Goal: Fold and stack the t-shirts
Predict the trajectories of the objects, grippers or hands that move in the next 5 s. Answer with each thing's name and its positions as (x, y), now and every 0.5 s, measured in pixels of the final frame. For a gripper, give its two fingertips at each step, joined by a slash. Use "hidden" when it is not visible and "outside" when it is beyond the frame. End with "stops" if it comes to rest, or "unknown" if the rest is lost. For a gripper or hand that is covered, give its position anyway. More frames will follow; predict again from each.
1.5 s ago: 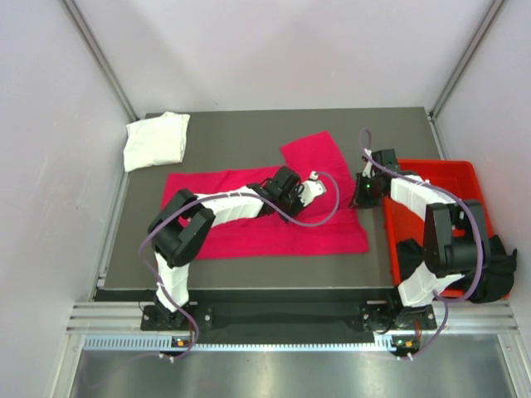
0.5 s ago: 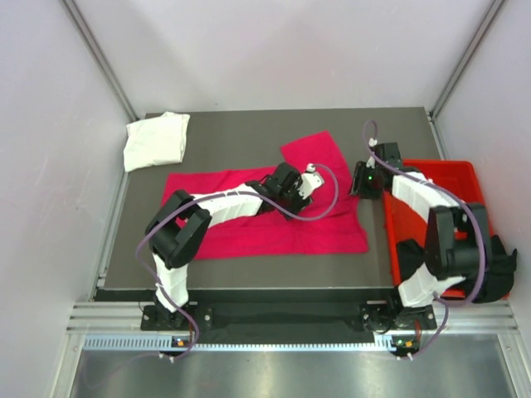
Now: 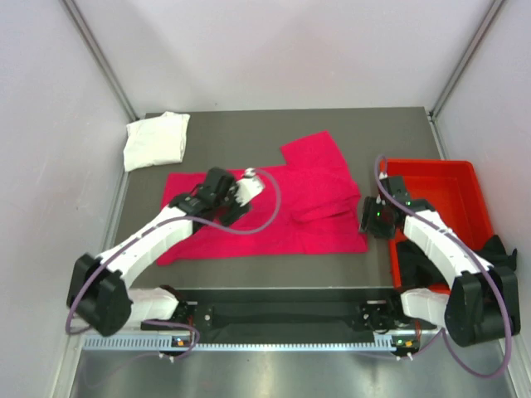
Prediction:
robot's left gripper: (223, 201)/(233, 217) (188, 255)/(196, 271) (188, 256)/(196, 272) (192, 248)/(202, 263) (192, 257)/(192, 257) (190, 264)/(190, 264) (187, 237)/(196, 265) (162, 190)/(184, 199) (148, 191)/(169, 190) (157, 187)/(175, 185) (166, 183)/(173, 182)
robot's right gripper: (360, 232)/(374, 235) (351, 255)/(366, 260) (353, 249)/(365, 254) (352, 247)/(362, 252) (362, 248)/(362, 248) (361, 259)/(361, 259) (359, 240)/(374, 247) (334, 145)/(351, 147) (315, 144)/(328, 145) (317, 138)/(326, 139) (316, 142)/(316, 142)

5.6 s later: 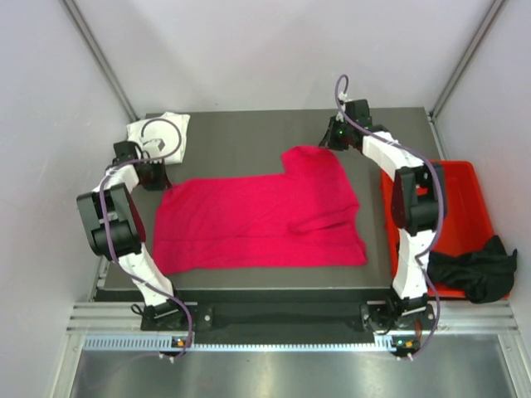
pink-red t-shirt: (264, 218) (258, 225) (258, 233) stops
robot's left gripper: (171, 186)/(171, 186) (171, 196)/(171, 196) (159, 203)/(159, 203) (162, 213)/(162, 213) (159, 215)/(169, 219) (149, 205)/(163, 210) (154, 211)/(168, 214) (154, 211)/(168, 214) (154, 211)/(168, 214) (154, 211)/(168, 214) (151, 207)/(171, 208)
robot's right gripper: (320, 146)/(320, 146) (341, 180)/(341, 180) (353, 203)/(353, 203) (356, 225)/(356, 225) (351, 240)/(361, 243) (325, 212)/(333, 212) (306, 212)/(311, 211) (298, 223)/(298, 223) (284, 247)/(293, 247) (286, 225)/(288, 225) (343, 200)/(353, 201)

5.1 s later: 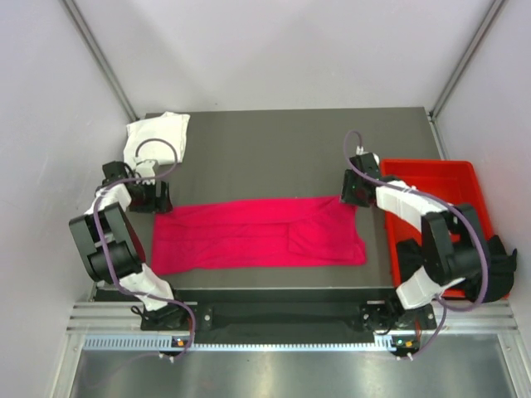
pink-red t-shirt: (259, 235) (259, 234) (259, 227) (259, 223) (259, 223) (261, 215) (264, 206) (265, 200) (267, 200) (274, 204) (275, 205)
robot's left gripper: (153, 207)/(173, 209) (170, 213)/(175, 215) (173, 223)/(173, 223) (165, 223)/(177, 227) (167, 228)/(181, 232) (166, 224)/(184, 231) (190, 225)/(206, 236) (192, 233)/(207, 243) (208, 235)/(210, 237) (242, 263)/(242, 263) (218, 248)/(224, 261)
robot's right gripper: (343, 200)/(354, 202) (350, 201)/(351, 201) (331, 172)/(332, 173) (338, 167)/(353, 169) (349, 208)/(361, 210) (351, 188)/(351, 188) (329, 138)/(331, 139) (336, 130)/(349, 135) (331, 144)/(332, 144) (313, 128)/(316, 132) (329, 147)/(343, 155)

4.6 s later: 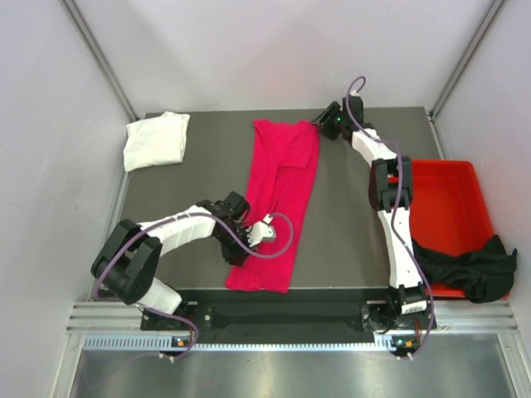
pink-red t-shirt: (275, 205) (275, 205) (275, 205) (278, 208) (280, 210) (280, 211) (280, 211) (280, 211) (281, 203) (281, 189) (282, 176)
robot's left gripper: (241, 263)/(241, 267) (212, 246)/(220, 259) (209, 238)/(218, 251) (210, 239)/(219, 253) (224, 284)/(224, 300) (257, 273)/(250, 291) (247, 277)/(237, 293) (242, 285)/(238, 291) (243, 267)/(243, 267) (254, 204)/(254, 204) (253, 182)/(253, 182)
robot's right gripper: (311, 124)/(318, 131) (321, 166)/(336, 173) (292, 278)/(306, 281) (296, 285)/(296, 285) (311, 284)/(314, 286) (308, 289)/(315, 292) (309, 291)/(316, 294) (310, 293)/(313, 294) (304, 271)/(304, 271) (307, 212)/(307, 212) (311, 190)/(311, 190)

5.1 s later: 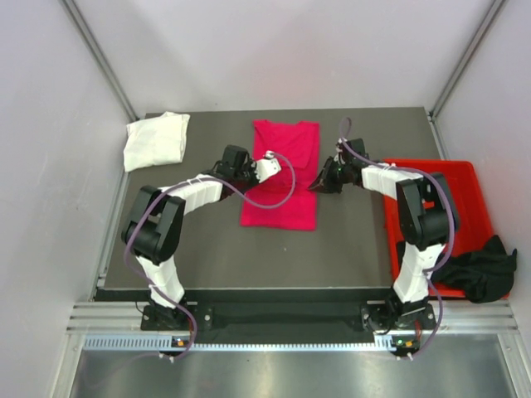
pink-red t-shirt: (282, 176) (282, 176) (282, 176) (282, 176) (282, 191) (283, 213) (282, 205) (283, 196) stops
robot's left gripper: (253, 182)/(253, 182) (240, 150)/(247, 157) (245, 211)/(247, 228) (248, 218)/(249, 229) (247, 227)/(247, 227) (236, 263)/(236, 263) (239, 200)/(239, 200) (251, 170)/(251, 170) (246, 154)/(253, 162) (238, 159)/(247, 165) (251, 166)/(255, 170)
robot's right gripper: (310, 188)/(312, 189) (320, 169)/(331, 173) (310, 223)/(323, 226) (306, 226)/(313, 228) (312, 234)/(312, 234) (314, 275)/(314, 275) (318, 215)/(318, 215) (322, 179)/(322, 179) (325, 169)/(333, 172) (321, 170)/(332, 172) (316, 171)/(320, 171)

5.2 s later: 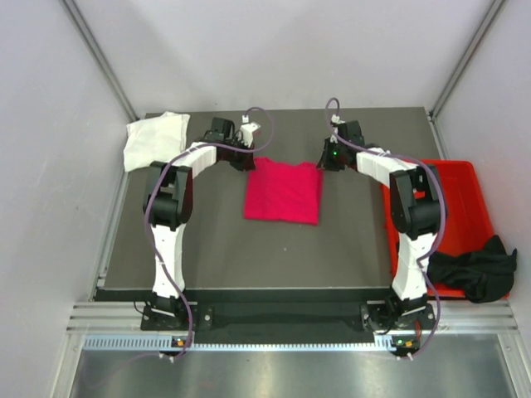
pink-red t-shirt: (284, 192) (285, 192) (286, 188) (286, 187) (286, 187) (283, 186) (261, 173) (212, 146) (190, 140) (171, 130) (168, 129)
robot's left gripper: (255, 168)/(255, 168) (258, 163)/(258, 163) (262, 154)/(262, 154) (252, 156)/(263, 161) (249, 167)/(262, 169) (265, 171)/(265, 171) (231, 144)/(231, 144) (187, 126)/(187, 126) (167, 110)/(167, 110) (150, 103)/(150, 103) (134, 107)/(134, 107)
robot's right gripper: (317, 167)/(317, 167) (322, 167)/(322, 167) (326, 163)/(326, 163) (324, 163)/(329, 164) (324, 161)/(335, 164) (328, 161)/(339, 164) (341, 163)/(353, 166) (347, 164)/(359, 167) (348, 168)/(360, 171) stops

